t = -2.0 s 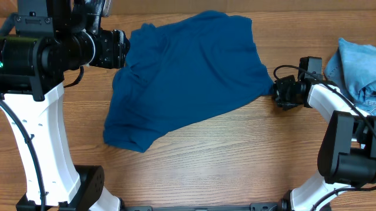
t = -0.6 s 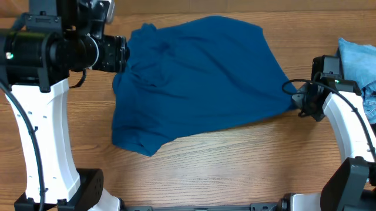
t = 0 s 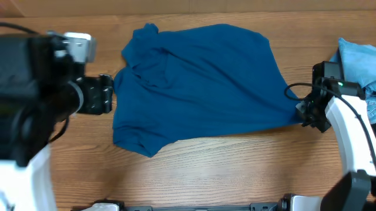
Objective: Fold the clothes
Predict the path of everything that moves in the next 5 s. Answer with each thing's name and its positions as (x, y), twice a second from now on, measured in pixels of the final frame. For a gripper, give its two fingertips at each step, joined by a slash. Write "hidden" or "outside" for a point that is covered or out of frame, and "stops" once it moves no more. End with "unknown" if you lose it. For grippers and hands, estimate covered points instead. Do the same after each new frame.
dark blue polo shirt: (194, 87) (198, 87) (198, 87) (198, 87) (198, 87) (196, 91) (194, 96) (189, 98) stops
robot's left gripper: (83, 81)/(114, 84) (117, 121)/(140, 118) (121, 144)/(142, 136) (115, 137)/(137, 126) (123, 140)/(135, 134) (115, 151)/(116, 151) (90, 161)/(90, 161) (88, 163)/(88, 163) (87, 162)/(87, 161) (99, 146)/(103, 140) (99, 146)/(103, 141)
robot's right gripper: (311, 120)/(312, 120) (319, 113)/(319, 113) (319, 113)/(319, 113) (319, 112)/(319, 113) (318, 112)/(318, 113) (318, 113)/(318, 113) (313, 122)/(314, 122) (307, 127)/(319, 136) (284, 118)/(286, 119) (265, 132)/(265, 132) (255, 136)/(255, 136)

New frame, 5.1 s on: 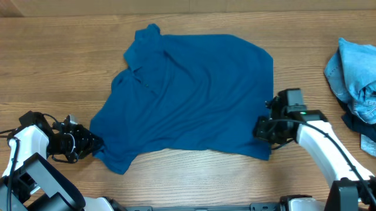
robot's left gripper: (99, 146)/(103, 141) (99, 146)/(103, 141) (99, 146)/(104, 141) (99, 147)/(104, 141) (99, 148)/(105, 141) (89, 131)/(97, 124) (71, 88)/(89, 82) (101, 89)/(114, 83) (119, 85)/(120, 84) (109, 79)/(109, 79) (82, 75)/(86, 74)
robot's right gripper: (253, 135)/(253, 135) (260, 154)/(260, 154) (256, 143)/(256, 143) (249, 137)/(249, 137) (273, 155)/(273, 155) (273, 129)/(274, 129) (250, 114)/(259, 117) (243, 119)/(254, 123) (244, 122)/(255, 126) stops

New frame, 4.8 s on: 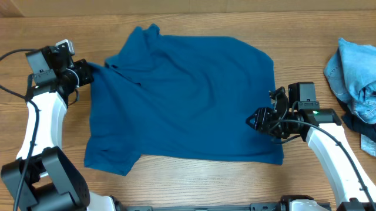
robot's left gripper: (90, 68)/(90, 68) (68, 84)/(83, 78) (80, 66)/(96, 61) (97, 61)/(108, 56) (109, 68)/(111, 58) (105, 61)/(105, 60) (93, 49)/(93, 49) (108, 67)/(109, 58) (109, 75)/(110, 64) (114, 74)/(116, 65) (107, 63)/(107, 63)

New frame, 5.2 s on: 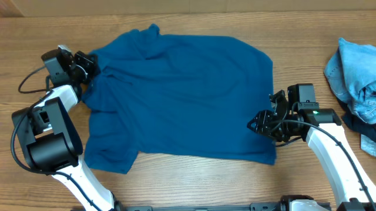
dark blue polo shirt: (177, 97) (175, 97) (175, 97) (175, 97) (175, 97) (173, 98) (172, 99) (172, 101) (172, 101) (173, 101) (182, 105)
robot's left gripper: (96, 57)/(96, 57) (86, 53)/(92, 40) (58, 54)/(64, 41) (82, 110)/(97, 98) (96, 136)/(96, 136) (101, 142)/(101, 142) (109, 165)/(109, 165) (111, 180)/(111, 179) (104, 151)/(104, 151) (101, 105)/(102, 103) (98, 99)/(100, 97)
robot's right gripper: (246, 127)/(256, 131) (246, 128)/(257, 132) (246, 124)/(258, 128) (248, 121)/(260, 125) (249, 122)/(261, 126) (249, 124)/(261, 127) (249, 125)/(260, 129) (249, 125)/(261, 129) (259, 129)/(259, 130) (255, 140)/(256, 140) (279, 145)/(279, 145)

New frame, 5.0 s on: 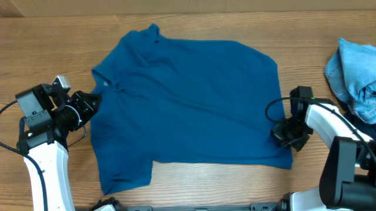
robot's left gripper: (98, 99)/(100, 97) (93, 100)/(103, 89) (92, 93)/(106, 80) (100, 126)/(120, 111) (103, 150)/(125, 134) (103, 150)/(125, 134) (105, 118)/(123, 106) (108, 149)/(128, 133) (87, 157)/(106, 134) (89, 166)/(105, 143) (99, 160)/(110, 145)
robot's right gripper: (279, 145)/(279, 145) (274, 123)/(282, 127) (267, 100)/(282, 109) (263, 122)/(282, 135) (255, 132)/(273, 145) (253, 128)/(270, 140) (249, 111)/(264, 120) (253, 134)/(274, 150) (269, 133)/(289, 153) stops

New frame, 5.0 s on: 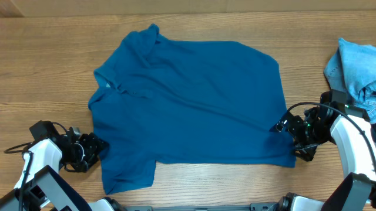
robot's left gripper: (99, 160)/(110, 145) (113, 156)/(116, 152) (93, 138)/(94, 137) (88, 136)/(90, 134) (88, 137)/(89, 135) (88, 137)/(89, 135) (88, 137)/(89, 135) (84, 133)/(86, 132) (92, 140)/(98, 135) (132, 138)/(148, 139) (131, 143)/(142, 146)
robot's right gripper: (269, 131)/(290, 151) (269, 132)/(290, 151) (271, 133)/(293, 153) (269, 140)/(289, 162) (262, 150)/(276, 169) (258, 159)/(265, 170) (266, 155)/(267, 157) (267, 147)/(267, 147) (268, 141)/(268, 141) stops

